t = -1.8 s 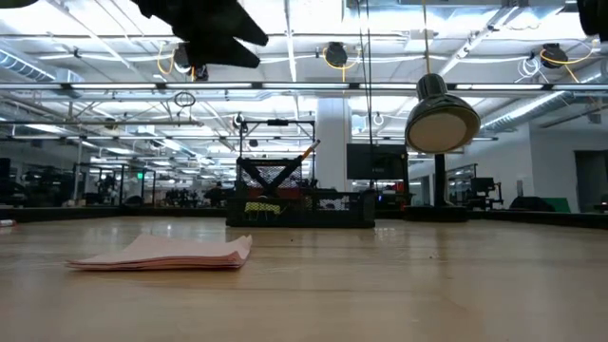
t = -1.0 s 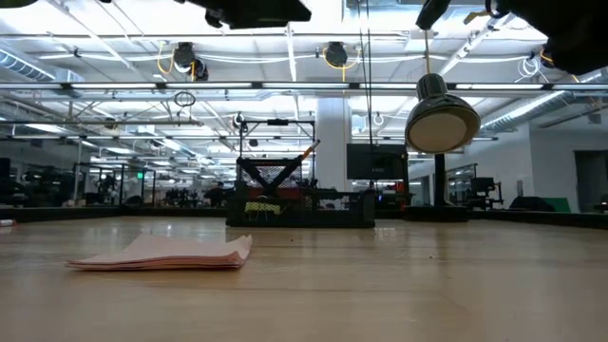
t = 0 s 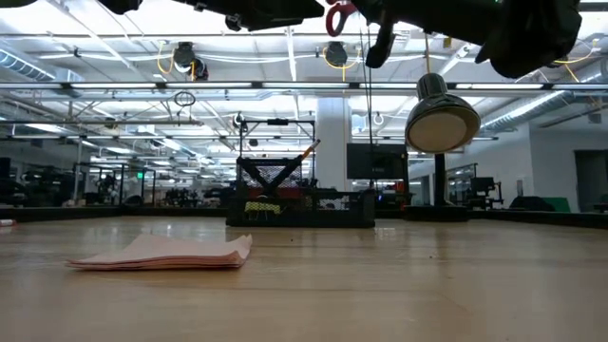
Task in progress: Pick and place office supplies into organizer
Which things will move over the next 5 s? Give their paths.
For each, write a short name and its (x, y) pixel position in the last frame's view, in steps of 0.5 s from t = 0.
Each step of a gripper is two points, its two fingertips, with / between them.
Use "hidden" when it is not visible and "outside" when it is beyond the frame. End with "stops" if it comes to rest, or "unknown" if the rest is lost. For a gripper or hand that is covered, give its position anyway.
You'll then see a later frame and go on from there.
red-handled scissors: (350, 4) (325, 2) (318, 3) (311, 8) (303, 15) (285, 26) (257, 47) (241, 78) (238, 101) (247, 104) (245, 116)
robot's left gripper: (304, 22)/(321, 16) (305, 29)/(322, 24) (305, 34)/(315, 33) (304, 27)/(305, 27) (291, 38)/(292, 39) (259, 36)/(261, 36) (228, 67)/(229, 66) (201, 70)/(202, 69) (201, 108)/(201, 108) (211, 101)/(211, 100) (204, 103)/(204, 102)
robot's right gripper: outside outside outside outside outside outside/(332, 0) outside/(351, 4) outside/(352, 8) outside/(351, 12) (351, 14)/(347, 28) (349, 27)/(345, 40)

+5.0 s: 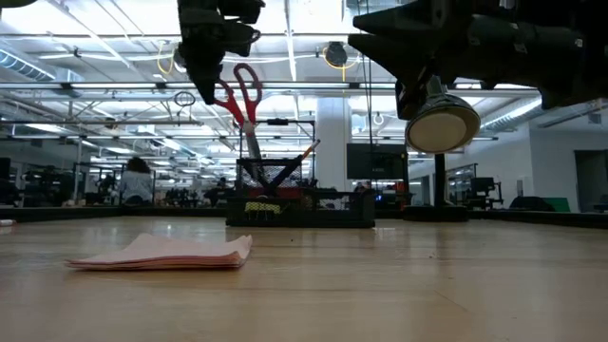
red-handled scissors: (245, 116) (243, 139) (254, 152) (256, 155) (281, 158) stops
robot's left gripper: (204, 103)/(204, 102) (204, 127)/(204, 126) (223, 135)/(222, 134) (229, 136)/(228, 133) (206, 99)/(212, 90) (146, 74)/(160, 67) (96, 132)/(114, 132) (48, 161)/(74, 157) (77, 162)/(97, 160) (84, 161)/(108, 157) (149, 144)/(170, 131)
robot's right gripper: (349, 27)/(345, 40) (349, 26)/(345, 39) (349, 28)/(345, 41) (349, 28)/(346, 41) (348, 37)/(345, 50) (350, 45)/(347, 58) (359, 47)/(354, 60) (360, 49)/(355, 62) (354, 55)/(350, 67) stops

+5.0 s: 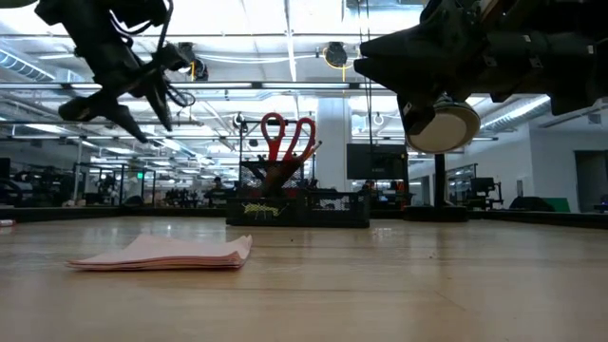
robot's left gripper: (149, 144)/(170, 131) (74, 181)/(104, 181) (34, 185)/(68, 190) (21, 192)/(55, 199) outside/(11, 199) outside outside outside outside/(11, 183) (35, 160)/(68, 168) (23, 161)/(52, 173)

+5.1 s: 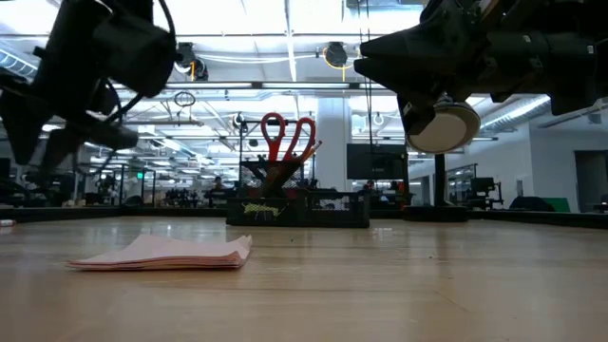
yellow pencil: (2, 224) (2, 224) (2, 224) (4, 225) (6, 225) (8, 225) (35, 226) (131, 228) (182, 230) (213, 232) (244, 234)
robot's left gripper: (17, 163)/(40, 173) outside outside outside outside outside (34, 226)/(35, 226) (73, 204)/(73, 204) (182, 165)/(182, 165) (213, 147)/(220, 139) (235, 176)/(266, 138)

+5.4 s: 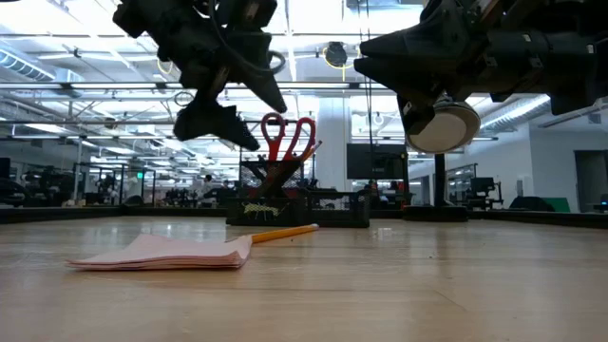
robot's left gripper: (260, 151)/(284, 113) (261, 136)/(274, 104) (270, 107)/(277, 70) (258, 120)/(264, 91) (277, 67)/(270, 29) (212, 64)/(193, 28) (209, 72)/(190, 38) (208, 73)/(188, 38) stops
robot's right gripper: (354, 55)/(350, 67) (566, 34)/(532, 53) (489, 151)/(469, 150) (431, 67)/(420, 77) (391, 21)/(383, 33) (315, 103)/(310, 105) (327, 144)/(321, 143) (318, 186)/(310, 182) (317, 220)/(306, 214) (298, 207)/(289, 201) (299, 217)/(289, 211)

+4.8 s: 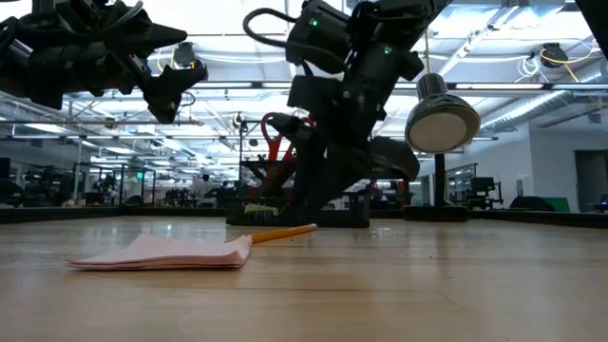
yellow pencil: (269, 236) (269, 236) (266, 235) (246, 229) (259, 232) (272, 235) (285, 238) stops
robot's left gripper: (207, 71)/(185, 36) (207, 71)/(185, 36) (207, 70)/(185, 35) (211, 76)/(194, 42) (213, 80)/(198, 45) (212, 95)/(201, 62) (212, 96)/(200, 63) (213, 94)/(203, 62) stops
robot's right gripper: (301, 214)/(291, 208) (302, 220)/(292, 215) (298, 243)/(289, 238) (281, 222)/(281, 222) (281, 176)/(281, 176) (331, 151)/(328, 153) (349, 173)/(334, 178) (374, 188)/(364, 190) (361, 222)/(351, 221) (362, 261)/(353, 259) (352, 254)/(351, 254)

